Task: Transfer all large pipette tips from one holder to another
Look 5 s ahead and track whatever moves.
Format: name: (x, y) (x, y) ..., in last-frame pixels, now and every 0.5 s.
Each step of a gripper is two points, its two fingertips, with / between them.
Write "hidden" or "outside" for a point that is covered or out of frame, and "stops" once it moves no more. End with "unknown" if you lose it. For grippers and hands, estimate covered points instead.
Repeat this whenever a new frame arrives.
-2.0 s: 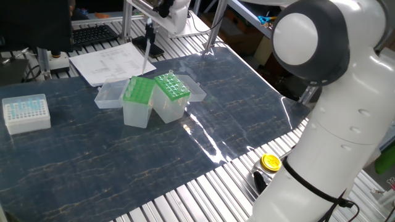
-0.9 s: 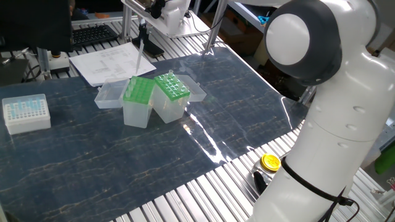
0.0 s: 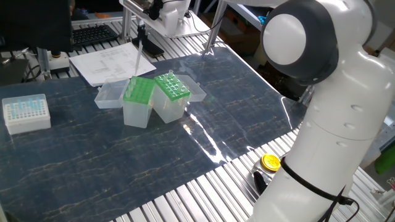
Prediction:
large clear pipette tip: (138, 49) (139, 51) (139, 54) (139, 61) (137, 70) (132, 73) (131, 74) (131, 74) (130, 76) (129, 94) (129, 94)
gripper: (142, 44)/(141, 43) (143, 46)/(142, 45) (143, 49)/(142, 48) (143, 53)/(142, 52) (139, 63)/(138, 62) (134, 67)/(133, 66) stops

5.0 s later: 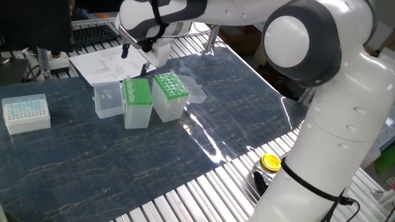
gripper: (133, 68)/(132, 67) (142, 75)/(125, 59) (151, 72)/(131, 59) (158, 71)/(138, 59) (163, 73)/(144, 61) (167, 74)/(150, 61) (171, 76)/(155, 63) (170, 78)/(155, 65) (170, 79)/(156, 66) (172, 83)/(158, 70) (172, 84)/(157, 71)

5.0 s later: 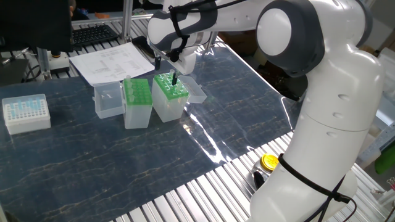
large clear pipette tip: (165, 91) (165, 91) (164, 91) (164, 91) (164, 91) (164, 85) (165, 77) (164, 71) (161, 63) (158, 59) (153, 58)
gripper: (172, 84)/(157, 71) (172, 84)/(157, 71) (172, 84)/(157, 71) (172, 84)/(157, 71) (165, 78)/(164, 77) (167, 70)/(166, 70) (168, 63)/(166, 63) (167, 60)/(166, 59) (165, 49)/(163, 48) (162, 46)/(161, 45) (157, 45)/(155, 44)

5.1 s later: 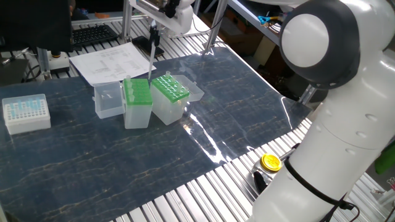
large clear pipette tip: (152, 58) (147, 57) (143, 57) (141, 57) (139, 58) (138, 59) (138, 61) (137, 65) (137, 70) (137, 73) (136, 79)
gripper: (155, 45)/(153, 44) (150, 46)/(149, 45) (147, 47)/(145, 46) (144, 47)/(143, 46) (142, 48)/(140, 47) (141, 49)/(140, 47) (140, 50)/(139, 49) (141, 53)/(139, 52) (141, 56)/(140, 54) (138, 58)/(137, 57) (138, 58)/(137, 57)

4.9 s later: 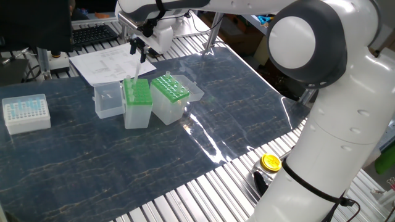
large clear pipette tip: (136, 76) (135, 90) (135, 96) stops
gripper: (138, 58)/(137, 57) (138, 58)/(137, 57) (146, 66)/(129, 51) (153, 71)/(134, 57) (159, 73)/(140, 60) (164, 80)/(145, 67) (170, 85)/(151, 73) (174, 86)/(155, 73) (177, 86)/(158, 73) (179, 87)/(161, 75) (181, 89)/(163, 76)

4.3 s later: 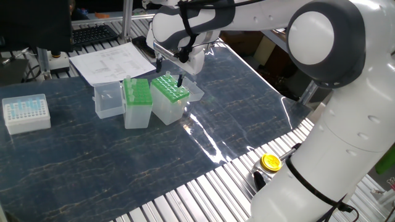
gripper: (177, 86)/(159, 73) (181, 88)/(162, 76) (181, 89)/(163, 76) (181, 89)/(163, 76) (181, 89)/(163, 76) (181, 89)/(163, 77) (184, 91)/(166, 80) (186, 92)/(168, 80) (189, 97)/(171, 85) stops

